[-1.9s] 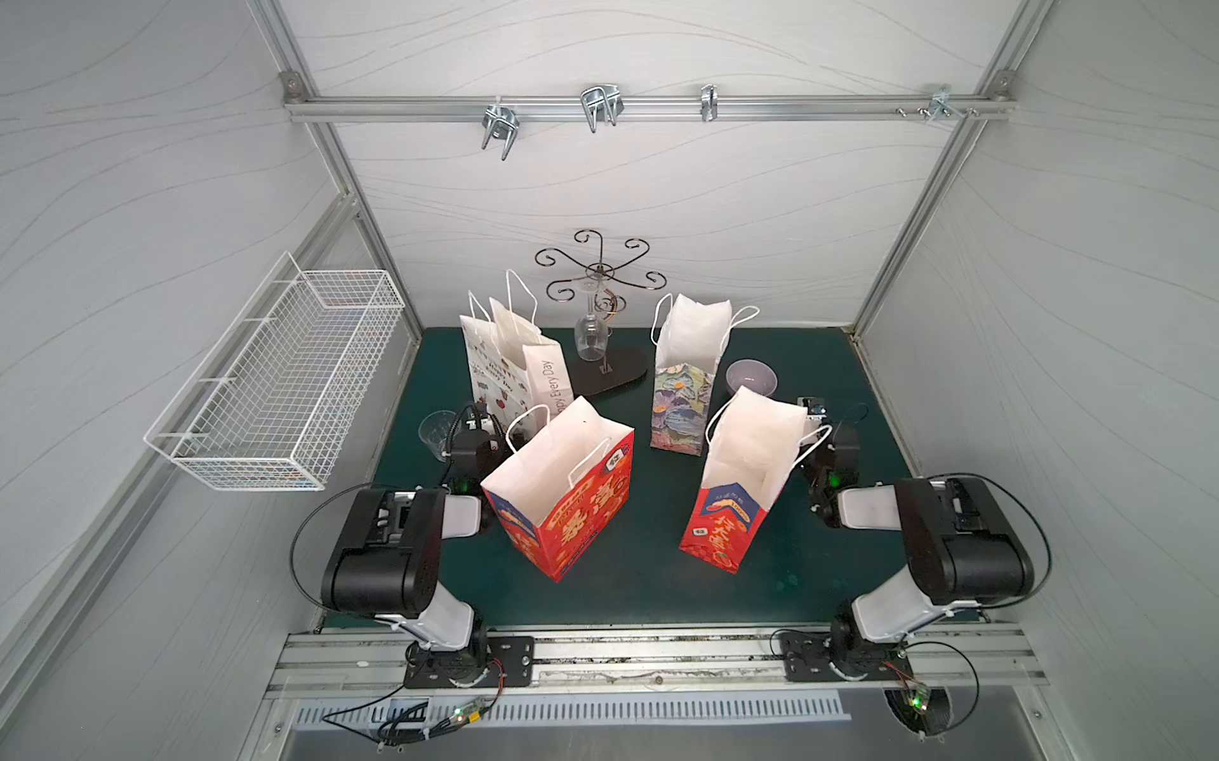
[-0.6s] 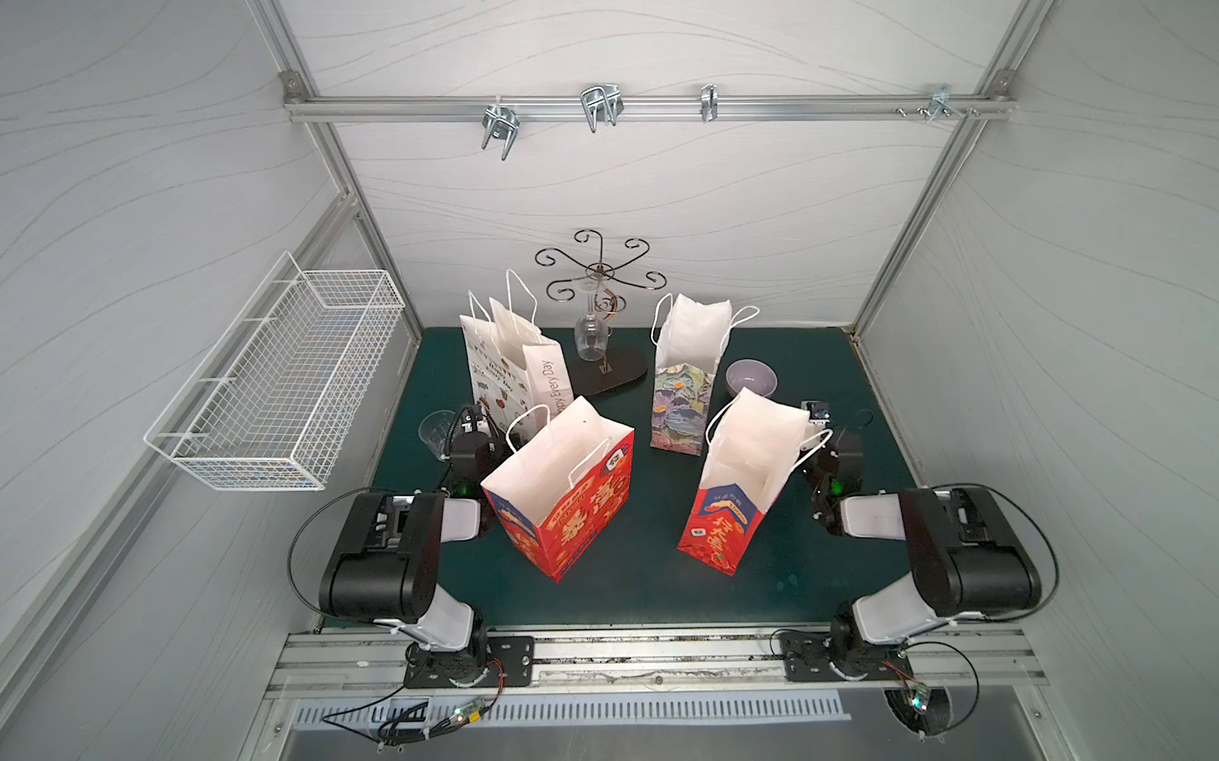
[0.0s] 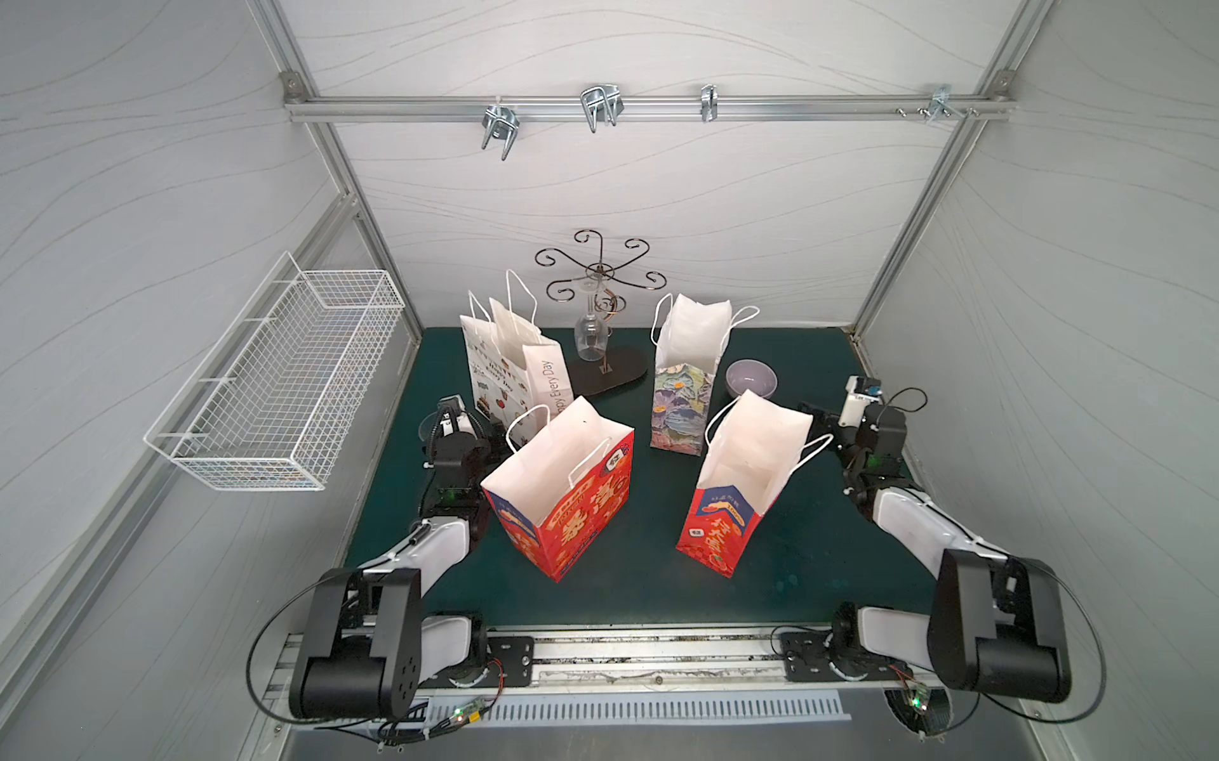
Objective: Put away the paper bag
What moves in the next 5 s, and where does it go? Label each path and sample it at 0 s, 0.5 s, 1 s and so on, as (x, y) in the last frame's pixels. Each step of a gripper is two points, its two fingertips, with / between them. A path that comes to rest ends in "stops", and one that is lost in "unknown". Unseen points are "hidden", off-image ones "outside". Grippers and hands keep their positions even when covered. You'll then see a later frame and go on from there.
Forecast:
robot's left gripper: (443, 429)/(491, 416) (412, 380)/(468, 366) (495, 302)/(549, 317) (618, 354)/(660, 386) (630, 397)/(674, 422) (634, 413)/(677, 437) (663, 422)/(696, 455) (666, 426)/(692, 469) (663, 425)/(691, 467) (673, 439)/(701, 484) (689, 457)/(711, 507)
robot's right gripper: (803, 405)/(845, 415) (845, 379)/(884, 401) (841, 350)/(884, 362) (806, 387)/(853, 373) (798, 417)/(844, 395) (757, 415)/(798, 388) (757, 417)/(782, 398) (760, 414)/(764, 411) (779, 431)/(780, 430) (805, 441)/(806, 441) (816, 407)/(851, 414)

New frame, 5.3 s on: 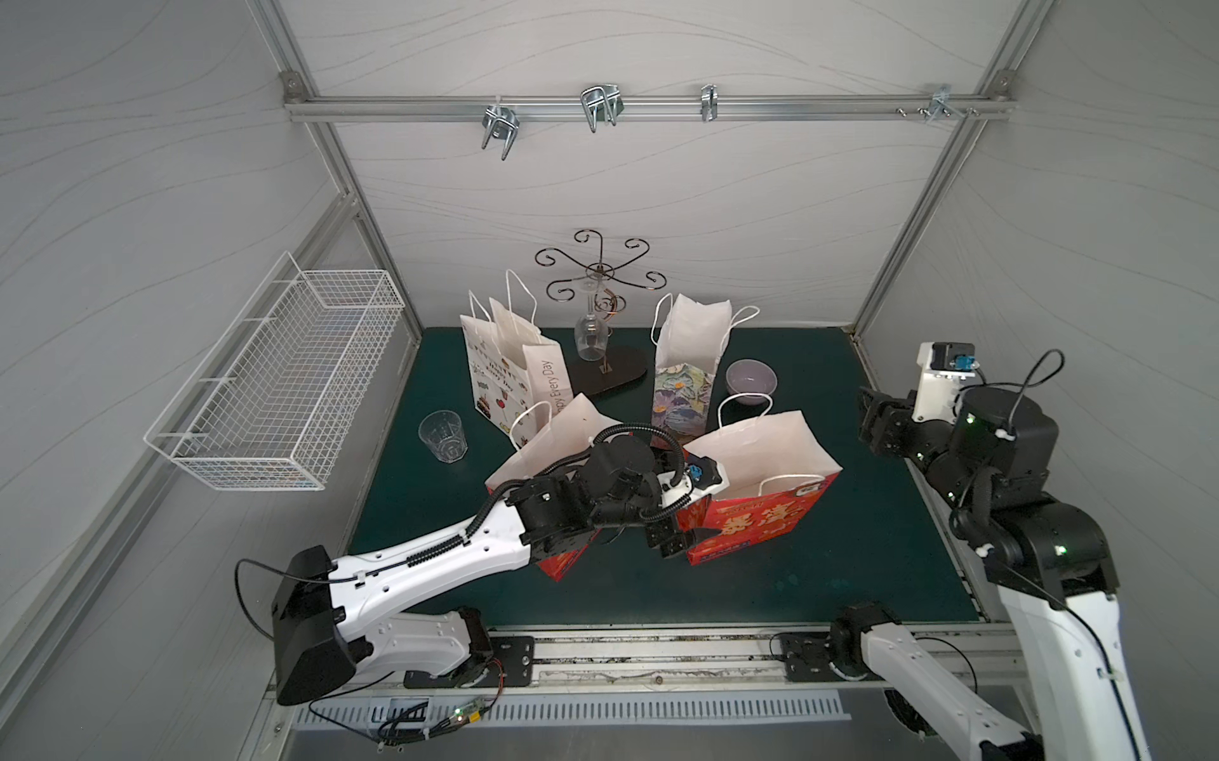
robot's left gripper: (704, 479)/(719, 532) (713, 491)/(720, 518) (720, 488)/(723, 499) (717, 479)/(719, 486) (711, 471)/(713, 477) (705, 463)/(708, 469) (703, 466)/(705, 469) (695, 463)/(696, 465) stops
robot's right gripper: (859, 390)/(905, 393) (844, 436)/(889, 422) (841, 476)/(880, 449) (822, 517)/(855, 482) (782, 498)/(803, 469) (774, 516)/(788, 482) (776, 503)/(786, 481) (775, 510)/(798, 475) (783, 489)/(811, 466) (856, 465)/(880, 484) (797, 506)/(813, 530)

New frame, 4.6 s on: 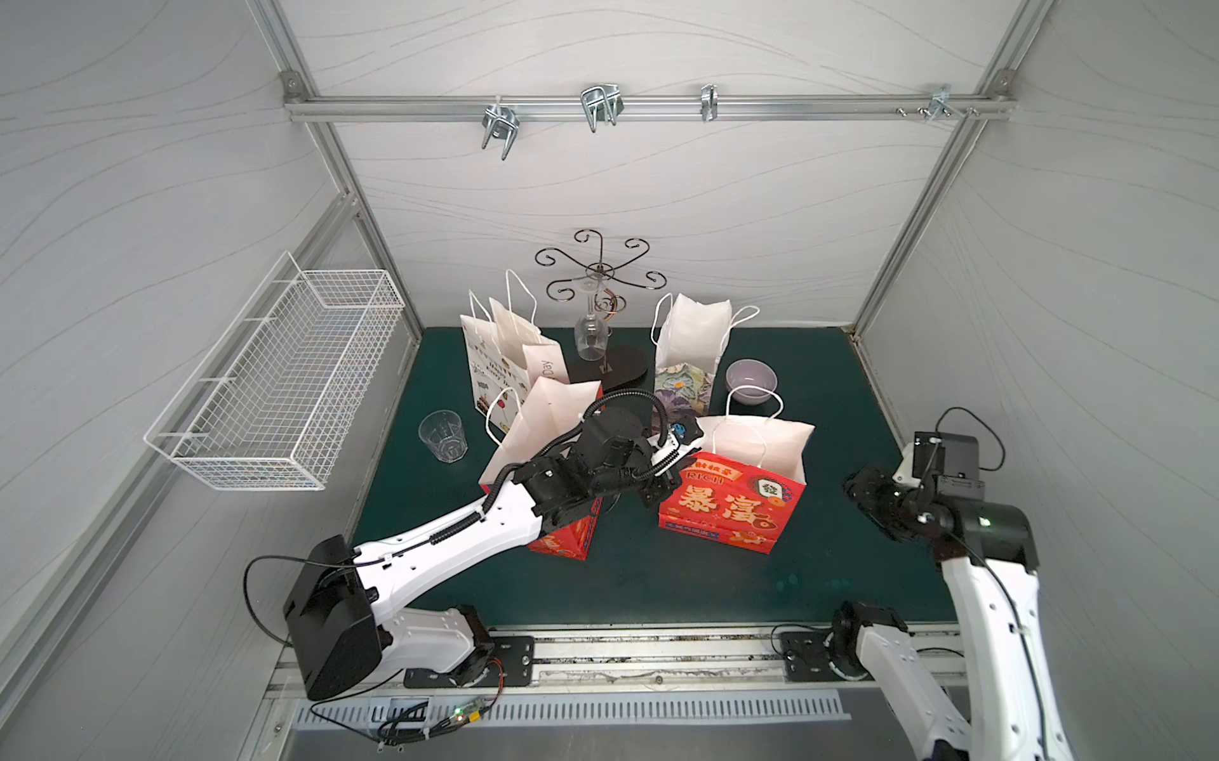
red paper bag with white handles: (735, 483) (737, 483) (733, 485) (733, 485) (733, 485) (733, 486) (732, 487) (730, 488) (733, 480) (738, 467) (741, 458)
robot's left gripper: (694, 459)/(695, 460) (696, 459)/(697, 461) (698, 459)/(699, 461) (697, 457)/(697, 458) (696, 457)/(697, 458) (695, 458)/(695, 460) (695, 458)/(695, 460) (694, 459)/(695, 460) (675, 422)/(705, 471) (668, 395)/(694, 453) (673, 389)/(686, 447)
robot's right gripper: (845, 482)/(867, 503) (789, 507)/(804, 531) (775, 481)/(784, 504) (816, 445)/(845, 459) (808, 508)/(852, 472) (789, 474)/(821, 441) (774, 470)/(789, 438) (777, 464)/(779, 457) (783, 459)/(784, 459) (799, 455)/(799, 454) (801, 453)/(801, 452)

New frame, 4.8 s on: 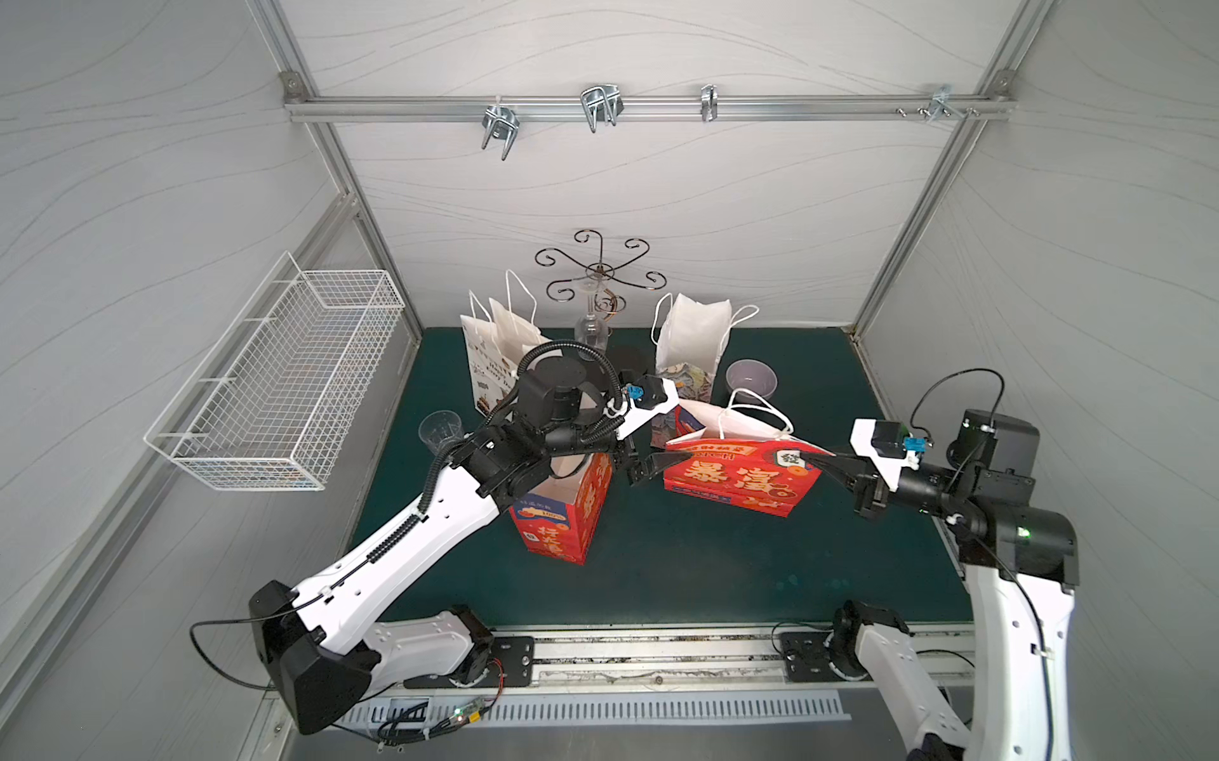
red paper bag with white handles: (741, 460) (740, 455) (739, 450) (742, 443) (751, 432) (754, 427) (753, 425) (752, 420) (752, 414) (752, 405) (753, 399)
robot's left gripper: (671, 393)/(689, 453) (687, 400)/(690, 445) (694, 418)/(694, 420) (700, 401)/(700, 401) (697, 379)/(699, 393) (697, 365)/(700, 384) (698, 364)/(700, 381) (696, 395)/(696, 395) (693, 399)/(692, 413) (691, 404)/(690, 426) (688, 418)/(688, 426)
robot's right gripper: (802, 451)/(802, 450) (801, 446)/(801, 445) (799, 433)/(799, 432) (797, 443)/(800, 429) (800, 417)/(800, 417) (797, 411)/(797, 411) (798, 411)/(798, 410) (803, 399)/(803, 398) (805, 391)/(805, 391) (806, 384)/(806, 383) (808, 374)/(808, 374)

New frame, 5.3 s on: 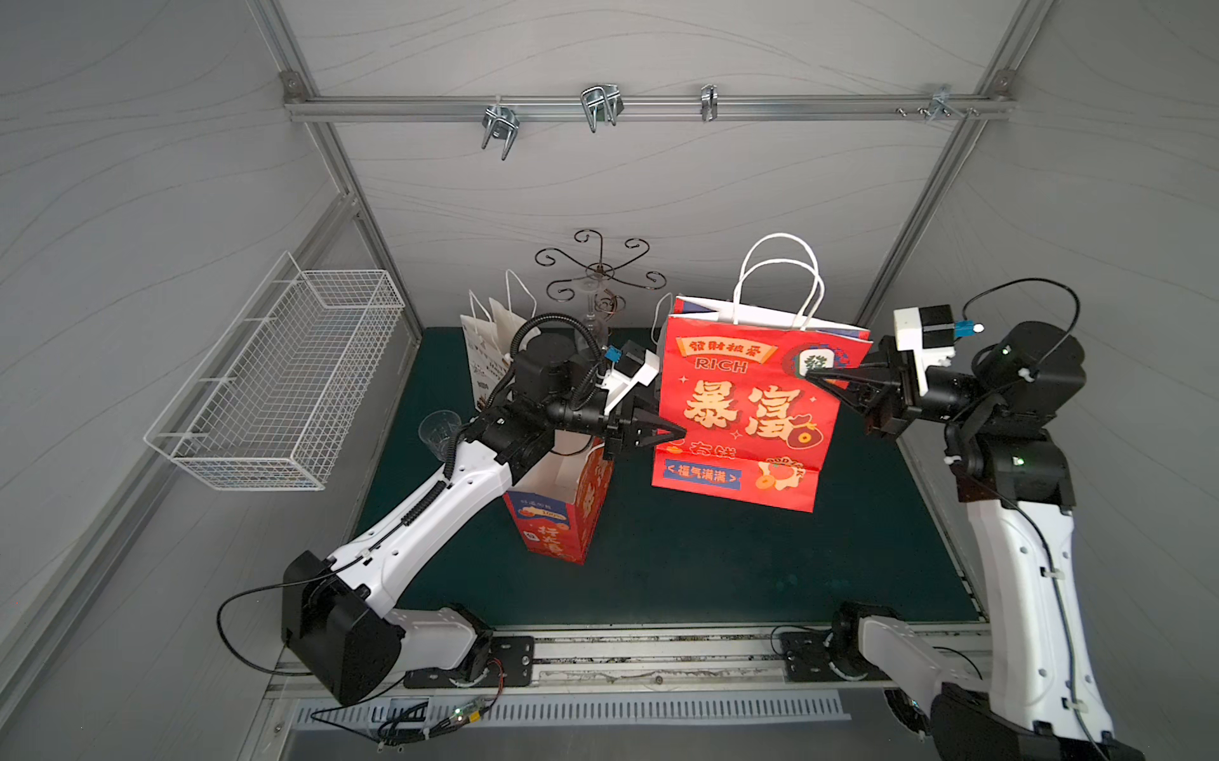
red paper bag with white handles: (754, 398) (756, 388) (754, 400) (758, 396) (756, 400) (757, 395) (760, 384) (762, 384) (760, 382) (761, 378) (755, 366)
robot's left gripper: (686, 426)/(685, 435) (688, 407)/(687, 432) (694, 385)/(694, 385) (696, 384)/(696, 384) (698, 386)/(698, 386) (699, 384)/(699, 384) (699, 376)/(699, 376) (699, 373)/(699, 373) (697, 370)/(697, 370) stops
robot's right gripper: (809, 369)/(809, 369) (810, 368)/(810, 367) (806, 374)/(806, 374) (813, 368)/(815, 352) (812, 374)/(818, 347) (806, 382)/(806, 381) (800, 402)/(803, 389) (799, 416)/(804, 394) (799, 415)/(799, 413) (798, 425)/(800, 417) (796, 432)/(802, 409)

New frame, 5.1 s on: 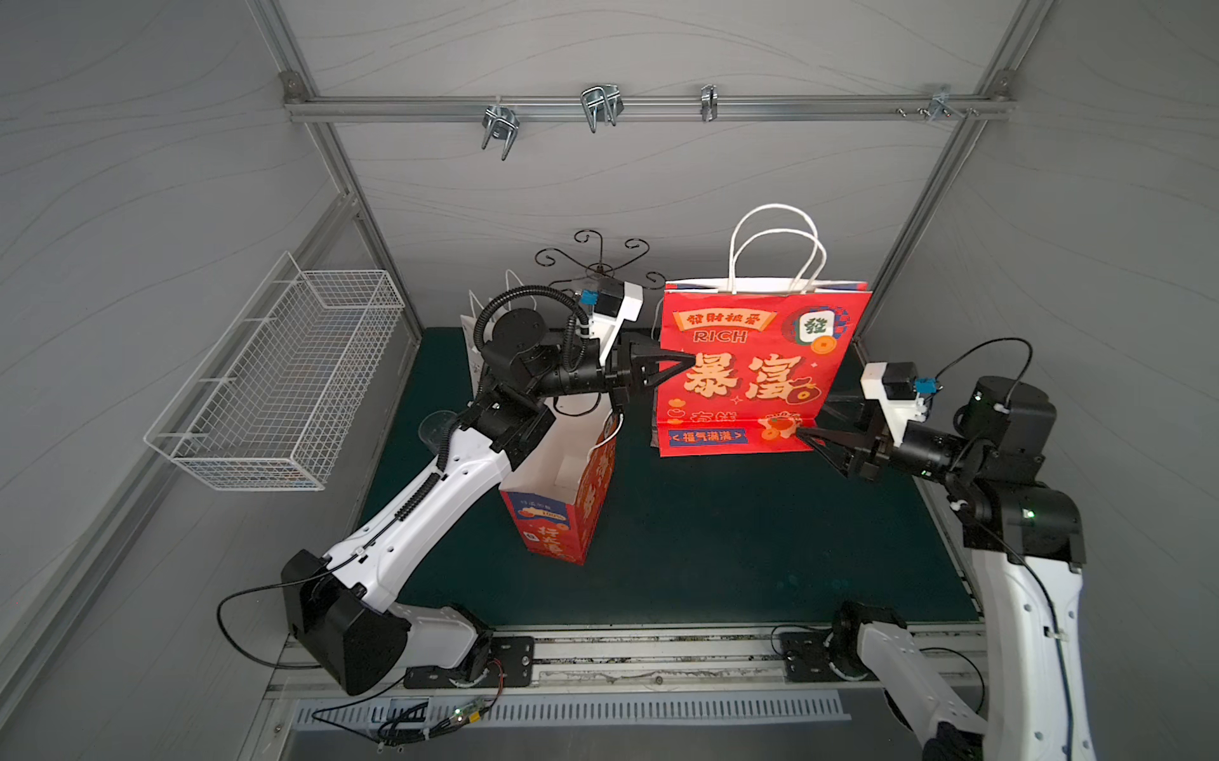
red paper bag with white handles: (754, 363) (721, 341) (734, 350) (743, 351) (748, 350) (766, 333) (758, 336) (744, 346) (742, 348) (744, 362) (745, 371)
robot's left gripper: (693, 358)/(693, 358) (670, 342)/(670, 342) (677, 355)/(677, 355) (684, 361)/(684, 361) (676, 343)/(682, 358) (651, 356)/(671, 404) (675, 374)/(687, 416) (689, 393)/(689, 393) (688, 389)/(688, 389) (691, 397)/(691, 397) (692, 406)/(692, 406)
robot's right gripper: (798, 429)/(812, 399) (812, 440)/(856, 407) (784, 434)/(800, 388) (780, 423)/(778, 398) (780, 414)/(780, 413) (795, 398)/(795, 397) (788, 406)/(788, 405) (779, 403)/(778, 401) (783, 400)/(784, 390) (780, 393)/(781, 387) (781, 379)/(781, 377)

